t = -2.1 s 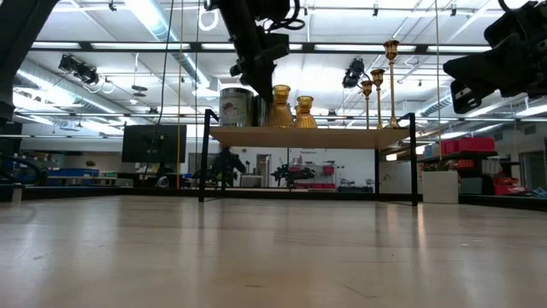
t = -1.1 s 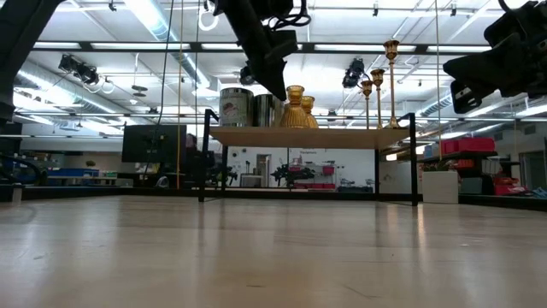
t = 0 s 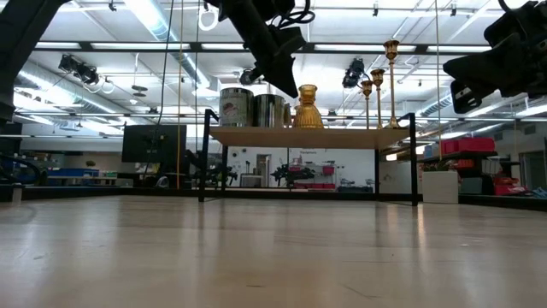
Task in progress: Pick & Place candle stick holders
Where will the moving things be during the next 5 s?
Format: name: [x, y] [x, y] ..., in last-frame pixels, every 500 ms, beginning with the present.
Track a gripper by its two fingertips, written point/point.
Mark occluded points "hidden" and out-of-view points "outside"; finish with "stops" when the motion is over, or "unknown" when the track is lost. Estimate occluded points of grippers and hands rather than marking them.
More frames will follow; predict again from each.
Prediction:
robot's left gripper: [296, 95]/[296, 95] [296, 95]/[297, 94] [290, 92]/[290, 92] [311, 74]/[312, 74] [309, 77]/[309, 76] [308, 78]/[308, 78] [298, 62]/[298, 62] [289, 61]/[289, 61] [250, 66]/[250, 66] [215, 70]/[215, 69] [177, 69]/[177, 69]

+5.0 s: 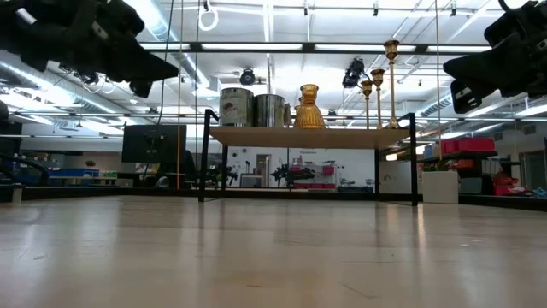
robot's left gripper: [177, 69]/[177, 69] [152, 70]/[152, 70] [139, 68]/[138, 68] [136, 67]/[136, 67] [138, 74]/[137, 73] stops

